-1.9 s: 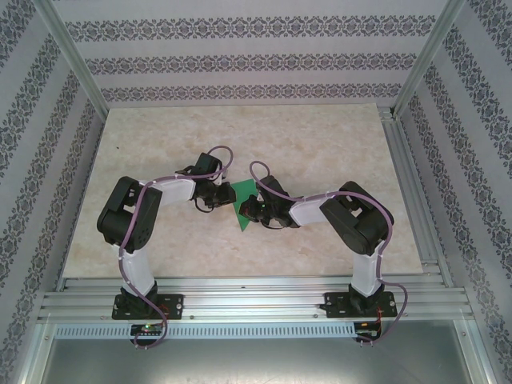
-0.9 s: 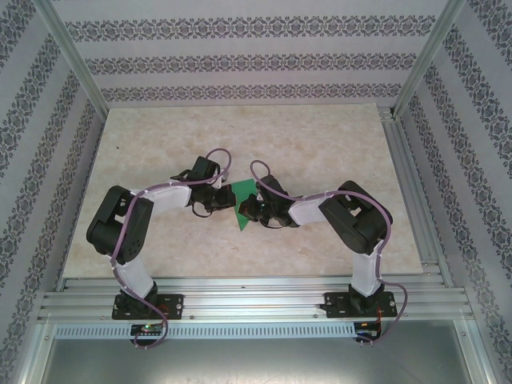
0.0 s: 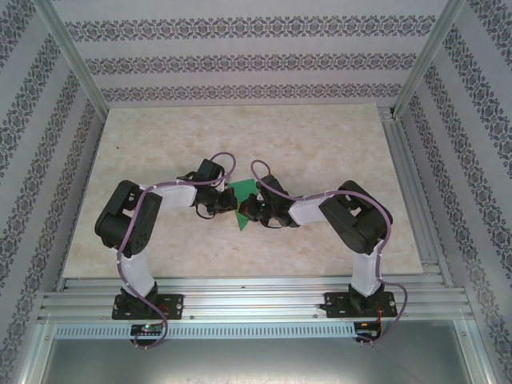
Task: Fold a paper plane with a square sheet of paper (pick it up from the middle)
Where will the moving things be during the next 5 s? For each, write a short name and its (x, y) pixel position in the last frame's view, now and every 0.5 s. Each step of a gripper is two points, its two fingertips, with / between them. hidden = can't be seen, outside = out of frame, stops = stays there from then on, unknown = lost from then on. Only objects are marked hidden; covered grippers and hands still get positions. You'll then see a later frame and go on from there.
robot's right gripper: (238, 212)/(238, 212) (240, 216)/(240, 216) (240, 229)/(240, 229) (240, 230)/(240, 230) (246, 209)/(246, 209) (247, 208)/(247, 208) (250, 211)/(250, 211) (253, 202)/(253, 202) (253, 204)/(253, 204) (257, 199)/(257, 199) (258, 198)/(258, 198)

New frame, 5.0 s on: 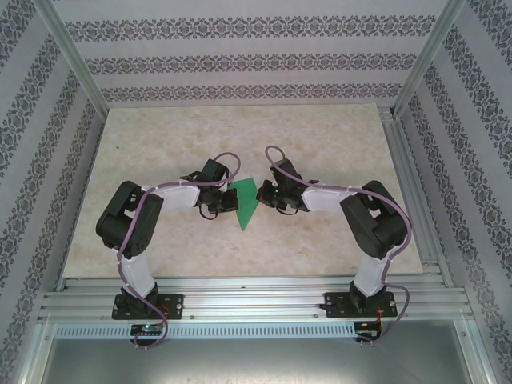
robot's left gripper: (236, 208)/(236, 208) (236, 207)/(237, 207) (229, 202)/(235, 201) (231, 226)/(235, 225) (231, 229)/(231, 229) stops
robot's right gripper: (258, 198)/(258, 198) (252, 204)/(252, 204) (247, 211)/(247, 212) (244, 215)/(245, 216) (242, 211)/(244, 212) (235, 219)/(235, 219) (236, 221)/(236, 221) (236, 221)/(236, 221) (235, 221)/(235, 221) (236, 220)/(236, 220) (247, 212)/(247, 212)

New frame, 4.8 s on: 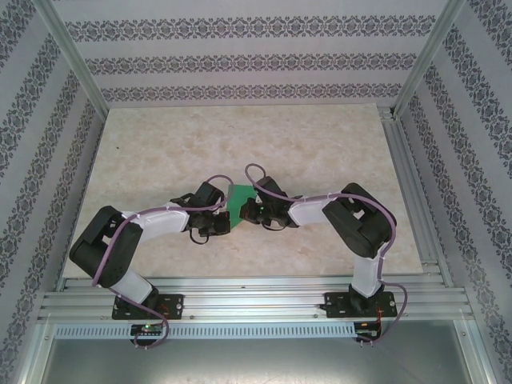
green folded paper: (240, 205) (240, 205) (239, 206) (239, 206) (239, 206) (250, 197) (258, 198) (261, 202) stops
robot's left gripper: (227, 232)/(227, 231) (227, 231)/(228, 231) (221, 220)/(233, 219) (217, 219)/(225, 218) (216, 220)/(223, 219) (211, 214)/(226, 212) (217, 196)/(241, 198) (230, 203)/(247, 213) (240, 208)/(252, 218) (248, 210)/(256, 219) (250, 213)/(252, 216)
robot's right gripper: (241, 215)/(241, 215) (265, 202)/(266, 202) (255, 202)/(266, 208) (243, 207)/(253, 214) (238, 208)/(244, 212) (246, 206)/(246, 206) (260, 199)/(260, 199) (257, 203)/(258, 205) (258, 208)/(258, 208) (258, 209)/(258, 209) (262, 200)/(267, 209)

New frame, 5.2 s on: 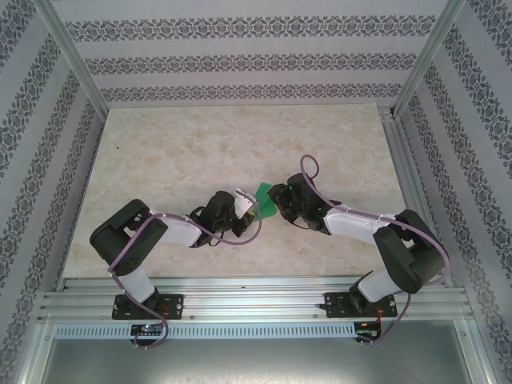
robot's left gripper: (252, 214)/(253, 216) (253, 217)/(254, 217) (250, 217)/(251, 217) (248, 218)/(249, 218) (248, 218)/(249, 218) (246, 218)/(250, 218) (241, 214)/(250, 214) (247, 210)/(251, 210) stops
robot's right gripper: (269, 195)/(275, 205) (266, 204)/(272, 209) (263, 203)/(269, 208) (259, 203)/(265, 207) (257, 206)/(265, 212) stops

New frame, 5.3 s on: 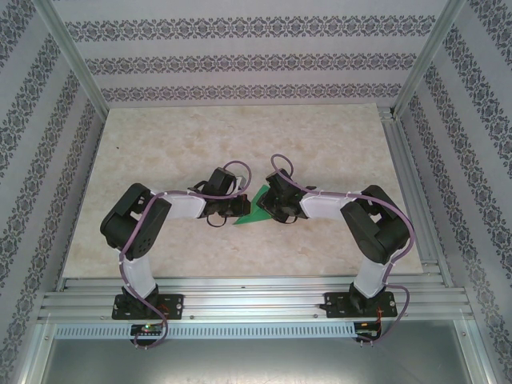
robot's right gripper: (261, 206)/(267, 212) (263, 208)/(268, 212) (260, 205)/(268, 212) (263, 204)/(270, 209) (258, 204)/(268, 208) (259, 206)/(268, 210) (260, 206)/(269, 210) (261, 205)/(269, 210) (262, 205)/(269, 210) (261, 205)/(269, 210) (261, 188)/(267, 191)

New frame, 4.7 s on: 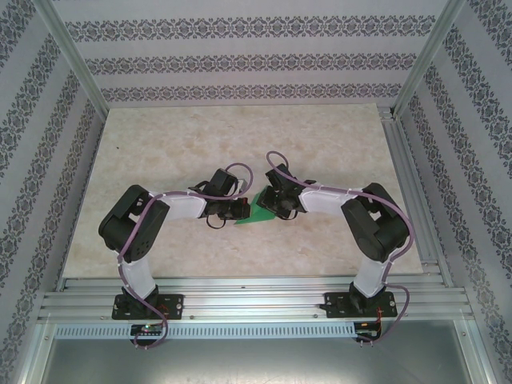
robot's right gripper: (261, 204)/(269, 209) (257, 190)/(258, 190) (252, 206)/(252, 206) (255, 208)/(255, 208) (266, 201)/(266, 201) (285, 190)/(285, 190) (276, 179)/(277, 180) (257, 208)/(257, 208) stops

